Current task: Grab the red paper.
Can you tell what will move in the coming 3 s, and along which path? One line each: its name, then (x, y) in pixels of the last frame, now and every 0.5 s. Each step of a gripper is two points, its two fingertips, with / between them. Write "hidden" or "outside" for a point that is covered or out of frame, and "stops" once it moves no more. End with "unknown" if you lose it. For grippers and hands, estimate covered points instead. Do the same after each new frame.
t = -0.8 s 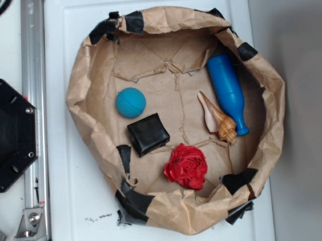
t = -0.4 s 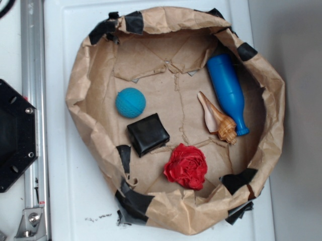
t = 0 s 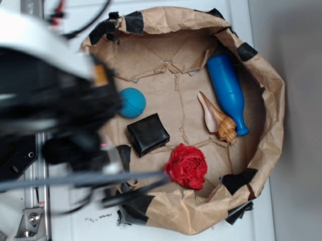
crumpled red paper: (186, 167) (186, 167) (186, 167) (186, 173) (186, 177) (187, 125) (188, 94)
black robot gripper: (103, 80)/(107, 156) (174, 91)/(163, 167) (210, 123)/(185, 187) (202, 151)/(180, 191) (194, 162)/(179, 191) (199, 110)/(184, 141) (201, 79)/(188, 110)

